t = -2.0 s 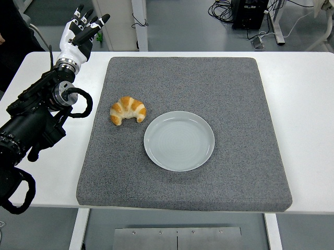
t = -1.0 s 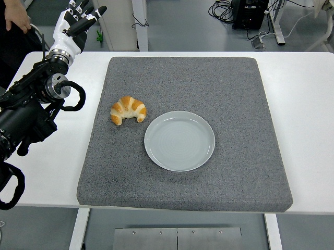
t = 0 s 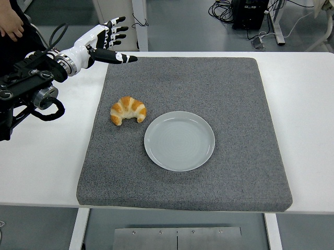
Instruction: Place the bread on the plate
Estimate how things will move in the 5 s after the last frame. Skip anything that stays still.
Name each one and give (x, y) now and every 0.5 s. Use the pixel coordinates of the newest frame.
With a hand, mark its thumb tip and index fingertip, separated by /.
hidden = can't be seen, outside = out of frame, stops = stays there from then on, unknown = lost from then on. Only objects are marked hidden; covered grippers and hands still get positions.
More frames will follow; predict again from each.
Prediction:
golden croissant: (128, 109) (128, 109) (128, 109) (128, 109) (128, 109) (128, 109) (128, 110) (130, 110) (133, 89) (133, 61) (134, 33)
black and white robot hand: (137, 59)/(125, 18) (124, 77)/(128, 27) (121, 104)/(135, 59) (120, 116)/(136, 74) (123, 124)/(141, 82) (126, 124)/(143, 83) (126, 123)/(141, 87) (131, 120)/(143, 98) (135, 98)/(146, 78) (135, 71)/(146, 49) (136, 44)/(148, 20)

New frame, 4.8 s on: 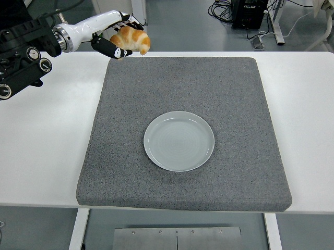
golden croissant: (130, 41) (140, 22) (185, 40) (206, 63) (203, 90) (196, 111) (190, 124) (187, 130) (185, 136) stops
black and white robot hand: (132, 52)/(143, 29) (142, 34)/(154, 8) (185, 52)/(202, 27) (204, 75)/(224, 52) (200, 101)/(221, 83) (193, 121)/(214, 105) (186, 132)/(208, 117) (184, 138)/(205, 124) (183, 143)/(204, 129) (180, 149)/(210, 122) (182, 148)/(213, 109)

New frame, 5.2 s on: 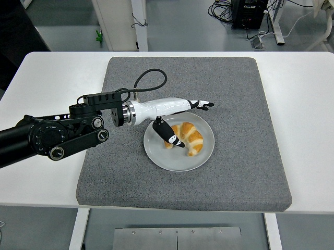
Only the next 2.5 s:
black and white robot hand: (184, 146)/(214, 104) (193, 105)/(209, 51) (170, 43)/(165, 5) (156, 27)/(137, 1) (128, 26)/(102, 9) (115, 28)/(89, 18)

